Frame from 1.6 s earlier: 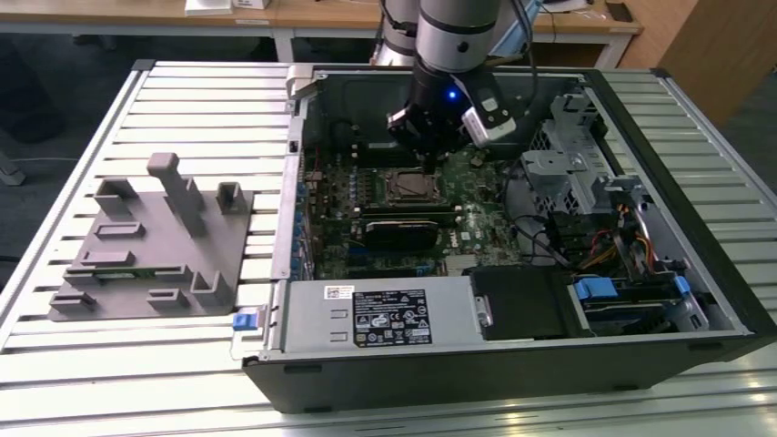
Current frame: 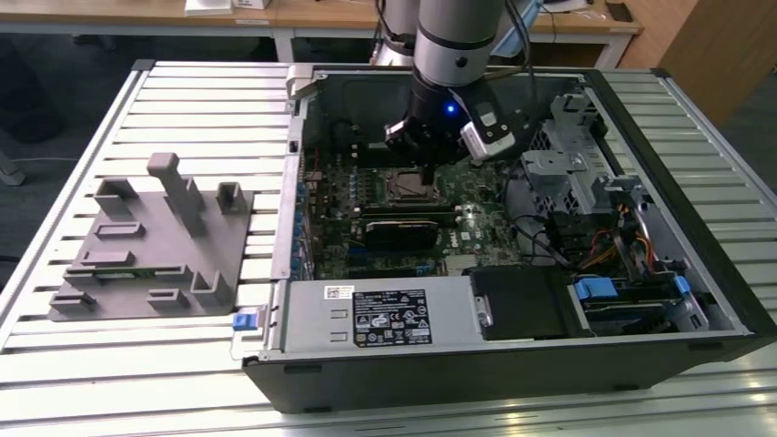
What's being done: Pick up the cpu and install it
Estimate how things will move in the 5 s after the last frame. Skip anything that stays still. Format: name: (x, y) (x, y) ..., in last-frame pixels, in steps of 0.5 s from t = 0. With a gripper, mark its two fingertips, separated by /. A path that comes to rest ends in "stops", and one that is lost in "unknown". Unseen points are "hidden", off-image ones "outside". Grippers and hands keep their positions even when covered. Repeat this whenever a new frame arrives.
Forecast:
gripper: (426, 184)/(426, 185) (421, 186)/(421, 186) (409, 187)/(409, 187) (408, 190)/(408, 190) (403, 191)/(403, 191) (400, 195)/(400, 195) (398, 199)/(398, 199) (397, 203)/(397, 203) stops

